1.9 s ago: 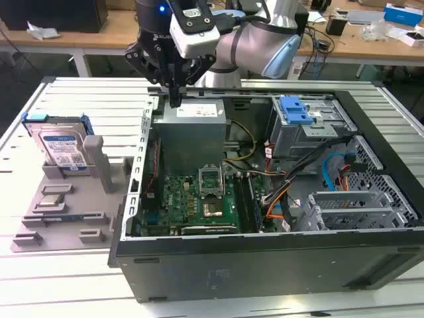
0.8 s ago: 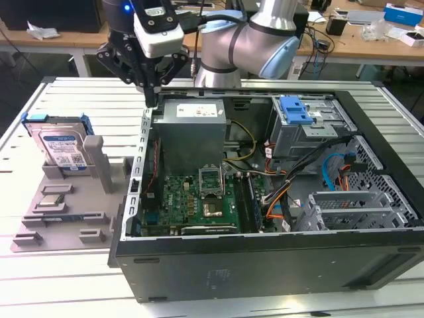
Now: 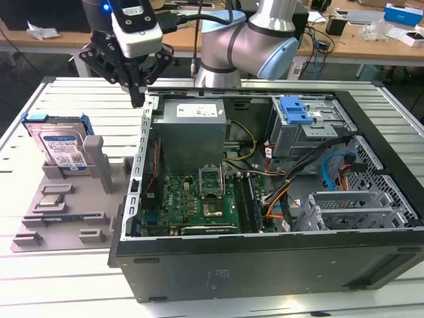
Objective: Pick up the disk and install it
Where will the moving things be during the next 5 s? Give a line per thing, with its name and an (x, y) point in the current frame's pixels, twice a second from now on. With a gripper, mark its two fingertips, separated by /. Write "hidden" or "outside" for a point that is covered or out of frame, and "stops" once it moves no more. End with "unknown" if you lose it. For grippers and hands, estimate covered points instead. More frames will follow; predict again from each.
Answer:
gripper: (133, 106)/(133, 106) (125, 106)/(125, 106) (117, 106)/(117, 106) (109, 106)/(108, 106) (101, 106)/(101, 106) (93, 106)/(93, 106) (86, 106)/(85, 106) (77, 106)/(77, 106) (70, 106)/(70, 106) (63, 106)/(62, 106) (56, 106)/(55, 106)

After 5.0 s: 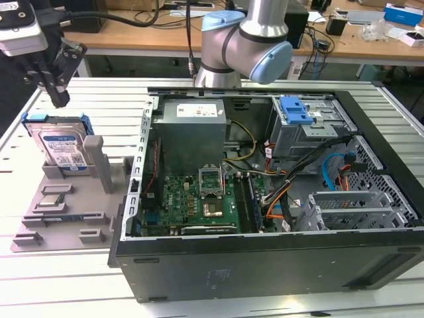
gripper: (56, 106)/(55, 106) (47, 106)/(47, 106) (39, 106)/(39, 106) (30, 106)/(29, 106) (22, 106)/(22, 106) (13, 106)/(13, 106) (3, 106)/(3, 106) outside outside outside outside

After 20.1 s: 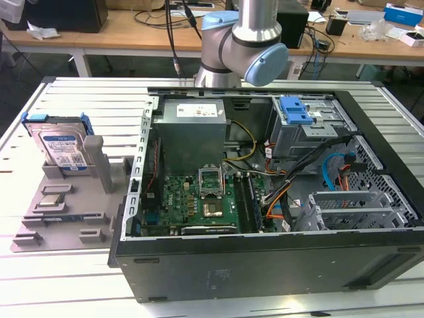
gripper: outside outside outside outside outside outside outside outside outside (4, 98)/outside (9, 97)/(2, 105)

